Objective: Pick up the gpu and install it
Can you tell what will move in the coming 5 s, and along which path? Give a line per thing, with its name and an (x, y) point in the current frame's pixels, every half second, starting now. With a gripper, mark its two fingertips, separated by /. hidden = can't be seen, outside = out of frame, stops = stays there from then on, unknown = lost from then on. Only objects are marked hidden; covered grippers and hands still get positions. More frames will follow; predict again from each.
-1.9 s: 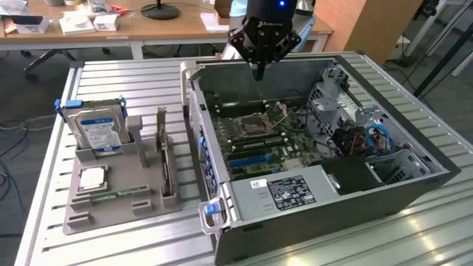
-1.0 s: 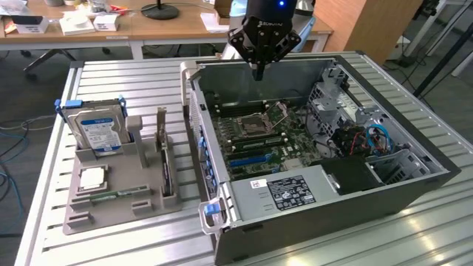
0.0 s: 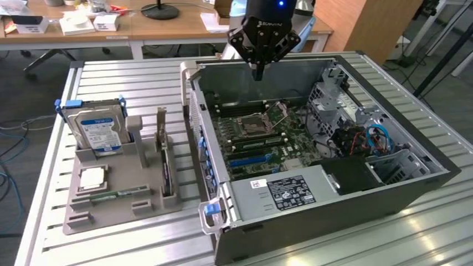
gripper: (256, 80)/(256, 80) (253, 80)/(253, 80) (250, 81)/(250, 81) (245, 82)/(245, 82) (239, 83)/(239, 83) (233, 84)/(233, 84) (229, 86)/(229, 86) (226, 87)/(226, 87) (221, 89)/(221, 89) (214, 91)/(213, 91) (207, 92)/(206, 92)

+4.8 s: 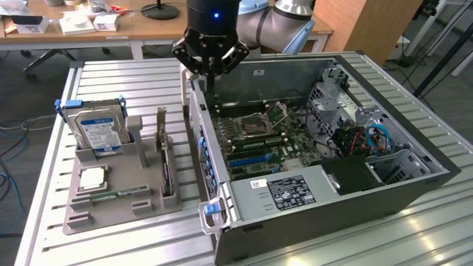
gripper: (210, 92)/(209, 92) (202, 93)/(202, 93) (197, 94)/(197, 94) (191, 95)/(191, 95) (184, 96)/(184, 96) (177, 98)/(177, 98) (173, 99)/(173, 99) (169, 100)/(169, 100) (166, 100)/(166, 100) (166, 101)/(166, 101) (167, 106)/(167, 106)

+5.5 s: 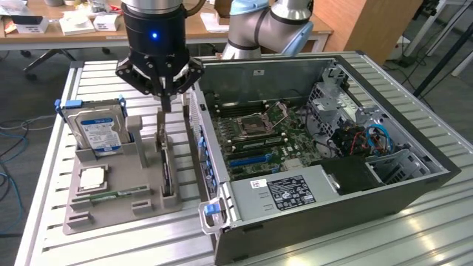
gripper: (167, 111)/(167, 111) (168, 117)/(168, 117) (168, 122)/(168, 122) (168, 127)/(168, 127) (168, 129)/(168, 129) (168, 129)/(168, 129) (168, 129)/(168, 129) (171, 129)/(166, 129) (174, 128)/(162, 129) (175, 130)/(162, 130) (175, 133)/(163, 134)

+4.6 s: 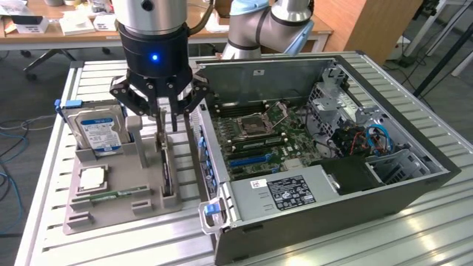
gripper: (175, 130)/(162, 131) (175, 134)/(163, 134) (175, 134)/(163, 135) (177, 134)/(161, 135) (179, 134)/(159, 136) (179, 138)/(160, 139) (180, 141)/(160, 143) (180, 144)/(160, 146) (180, 147)/(161, 149) (180, 151)/(161, 152) (180, 154)/(161, 155)

